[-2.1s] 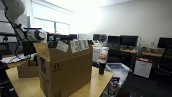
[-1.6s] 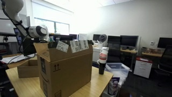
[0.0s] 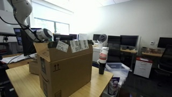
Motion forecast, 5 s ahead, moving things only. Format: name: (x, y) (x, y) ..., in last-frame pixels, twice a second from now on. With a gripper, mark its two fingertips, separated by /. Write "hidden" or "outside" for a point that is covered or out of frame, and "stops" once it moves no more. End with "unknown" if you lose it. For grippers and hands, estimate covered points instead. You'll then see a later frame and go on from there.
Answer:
small cardboard box: (43, 65) (42, 65) (40, 66) (39, 68) stops
robot gripper: (41, 61)/(40, 57) (44, 58)/(42, 54) (47, 54)/(45, 51) (49, 54)/(46, 52) (48, 57)/(46, 54) (48, 57)/(46, 54) (48, 57)/(46, 54) (48, 57)/(45, 54) (47, 58)/(43, 55) (46, 61)/(42, 59) (46, 65)/(41, 62)

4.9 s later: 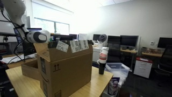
small cardboard box: (39, 68) (39, 69) (38, 68) (38, 68) (39, 67) (39, 67) (39, 67) (40, 67) (42, 66) (45, 65) (44, 64)
robot gripper: (46, 64)/(41, 61) (46, 66)/(42, 64) (47, 66)/(43, 64) (47, 66)/(43, 63) (47, 64)/(44, 62) (47, 65)/(44, 62) (47, 66)/(44, 63) (47, 67)/(44, 64) (49, 67)/(46, 64) (52, 67)/(49, 64) (50, 67)/(48, 64)

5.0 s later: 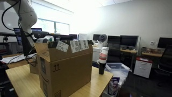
robot gripper: (50, 67)/(48, 64) (49, 65)/(47, 62) (48, 63)/(45, 60) (48, 64)/(45, 61) (48, 66)/(45, 63) (48, 66)/(46, 63) (50, 61)/(48, 58) (54, 58)/(51, 56) (56, 61)/(53, 58) (57, 62)/(54, 60) (58, 62)/(55, 59)

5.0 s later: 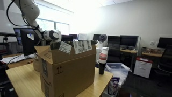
small cardboard box: (46, 63) (48, 62) (49, 61) hidden hidden hidden hidden hidden hidden (50, 62) (48, 62)
robot gripper: (58, 62)/(55, 59) (58, 58)/(55, 56) (59, 56)/(56, 53) (59, 55)/(57, 52) (59, 54)/(57, 52) (59, 53)/(57, 51) (58, 59)/(55, 56) (56, 61)/(53, 59) (55, 62)/(52, 59) (52, 60)/(50, 58) (49, 58)/(48, 57)

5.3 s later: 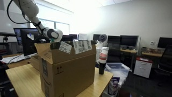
small cardboard box: (46, 62) (40, 60) (41, 58) (42, 55) (44, 52) (49, 47) (55, 42) (61, 37) (67, 32) (71, 30) (73, 29)
robot gripper: (47, 57)/(47, 57) (43, 55)/(43, 54) (44, 52)/(44, 52) (46, 50)/(46, 49) (48, 47)/(48, 46) (53, 41)/(53, 41) (58, 36)/(57, 36) (62, 31)/(61, 30) (66, 26)/(65, 26) (68, 24)/(67, 24) (69, 23)/(68, 22)

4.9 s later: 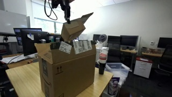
small cardboard box: (73, 30) (75, 26) (76, 20) (77, 18) (78, 18) (77, 20) (76, 21) (75, 20) (73, 19) (74, 18) (74, 17)
robot gripper: (69, 23)/(68, 23) (69, 16)/(68, 16) (69, 7)/(67, 6) (69, 2)/(67, 2) outside outside (67, 2)/(66, 3) (64, 2)/(64, 3) (61, 2)/(61, 4) (60, 3)/(61, 4) (60, 3)/(60, 4)

